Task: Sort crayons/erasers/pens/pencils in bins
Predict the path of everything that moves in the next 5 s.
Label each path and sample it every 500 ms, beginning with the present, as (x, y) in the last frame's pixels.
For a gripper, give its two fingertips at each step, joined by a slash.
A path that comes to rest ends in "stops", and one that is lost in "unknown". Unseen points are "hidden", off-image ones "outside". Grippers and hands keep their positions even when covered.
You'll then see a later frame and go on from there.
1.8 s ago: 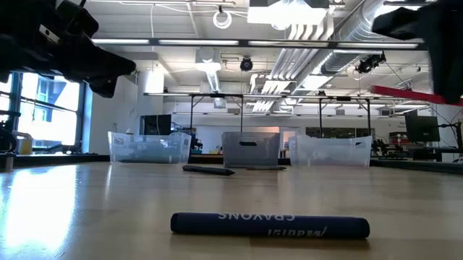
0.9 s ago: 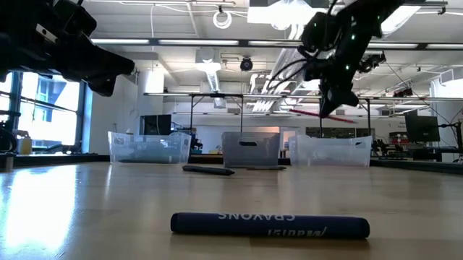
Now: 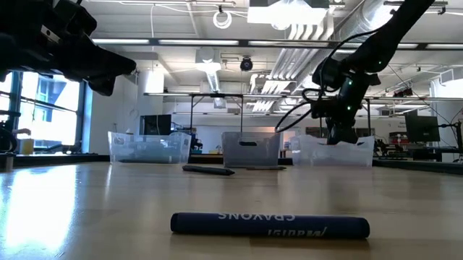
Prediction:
red pen: (336, 147) (333, 162) stops
gray crayon: (265, 168) (265, 168) (265, 168) (265, 168) (265, 168) (267, 167) (274, 166) (281, 164) (297, 160) (316, 166) (320, 172)
robot's right gripper: (329, 147)/(329, 146) (330, 145)/(329, 140) (314, 104)/(314, 103) (305, 111)/(304, 111) (292, 147)/(291, 146) (284, 168)/(284, 166) (285, 169)/(284, 168) (293, 170)/(293, 170) (318, 157)/(318, 157) (340, 160)/(340, 160) (327, 155)/(325, 155)

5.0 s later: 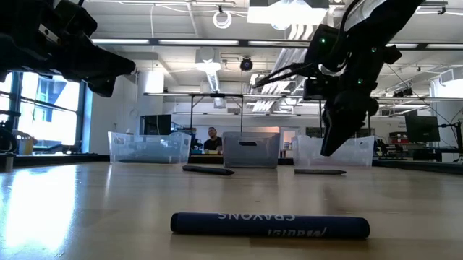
gray crayon: (320, 172) (320, 168) (321, 164) (320, 152) (277, 77) (257, 69) (245, 126) (246, 134) (247, 142) (249, 144) hidden
robot's right gripper: (327, 155)/(325, 155) (325, 175)/(322, 173) (327, 178)/(326, 177) (323, 155)/(323, 155) (281, 82)/(281, 82) (255, 65)/(255, 65) (246, 125)/(246, 125) (250, 145)/(250, 144) (248, 145)/(249, 145) (250, 147)/(250, 147) (251, 153)/(252, 153)

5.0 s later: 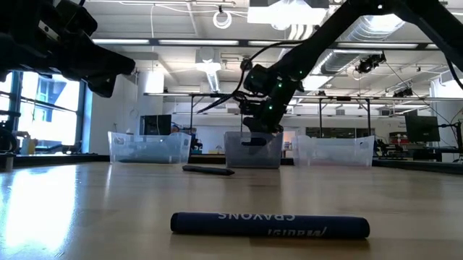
black pen: (208, 170) (208, 170) (208, 170) (208, 170) (208, 170) (208, 170) (206, 170) (183, 170) (169, 148) (164, 134) (160, 132)
robot's left gripper: (136, 65)/(136, 65) (136, 66)/(136, 66) (142, 73)/(142, 73) (179, 81)/(179, 81) (202, 123)/(202, 123) (216, 152)/(212, 154) (212, 167)/(206, 170) (191, 172)/(190, 173) (173, 150)/(171, 151) (179, 104)/(178, 105) (165, 108)/(165, 108)
robot's right gripper: (251, 153)/(252, 153) (249, 130)/(250, 130) (261, 83)/(261, 83) (292, 53)/(292, 53) (297, 38)/(297, 38) (297, 40)/(297, 40) (297, 41)/(297, 41) (297, 41)/(297, 41) (297, 41)/(297, 41) stops

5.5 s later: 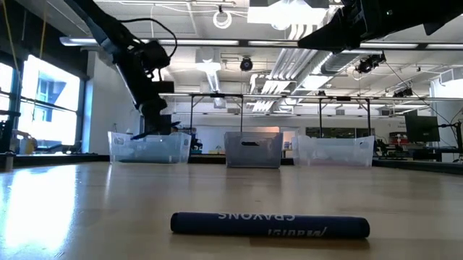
black pen: (155, 131) (152, 145) (149, 150) (146, 156) stops
dark blue crayon: (270, 225) (270, 225) (270, 225) (270, 225) (270, 225) (270, 225) (270, 225) (269, 225) (268, 226) (266, 227) (262, 209)
robot's left gripper: (160, 126)/(160, 126) (156, 143)/(156, 143) (153, 146)/(153, 147) (150, 144)/(151, 145) (167, 101)/(167, 101) (162, 62)/(162, 61) (152, 53)/(151, 52) (151, 48)/(151, 48) (151, 48)/(151, 48) (150, 49)/(150, 49) (149, 54)/(149, 54)
robot's right gripper: (298, 45)/(298, 45) (298, 44)/(298, 44) (298, 44)/(298, 44) (298, 44)/(298, 44) (299, 41)/(299, 41) (301, 14)/(301, 14) (304, 39)/(304, 39) (349, 120)/(328, 127) (342, 179)/(312, 176) (375, 250)/(339, 228) (339, 232)/(337, 231)

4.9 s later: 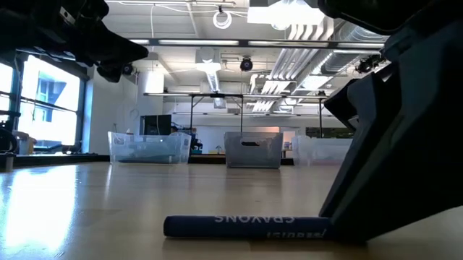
dark blue crayon: (265, 227) (252, 135) (245, 74) (256, 129) (256, 143) hidden hidden hidden hidden hidden hidden
robot's left gripper: (149, 54)/(149, 53) (150, 56)/(150, 56) (150, 56)/(150, 56) (151, 62)/(151, 62) (152, 62)/(151, 62) (154, 58)/(154, 58) (146, 45)/(146, 45) (135, 44)/(135, 44) (128, 53)/(128, 53) (124, 64)/(124, 64) (123, 60)/(123, 60)
robot's right gripper: (341, 239)/(337, 236) (296, 100)/(294, 102) (258, 70)/(259, 70) (267, 126)/(268, 126) (262, 143)/(262, 143) (260, 148)/(261, 147) (248, 118)/(249, 118) (275, 63)/(275, 63) (338, 50)/(338, 50) (355, 69)/(355, 69) (355, 75)/(355, 75)

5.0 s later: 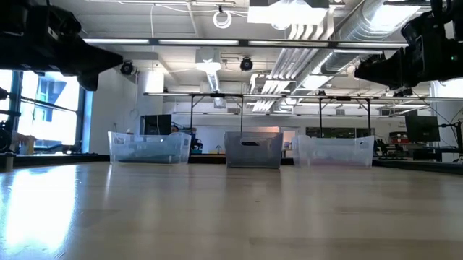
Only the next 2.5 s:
robot's left gripper: (123, 60)/(123, 60) (123, 64)/(123, 64) (123, 64)/(123, 64) (126, 73)/(126, 72) (126, 76)/(126, 76) (126, 76)/(126, 76)

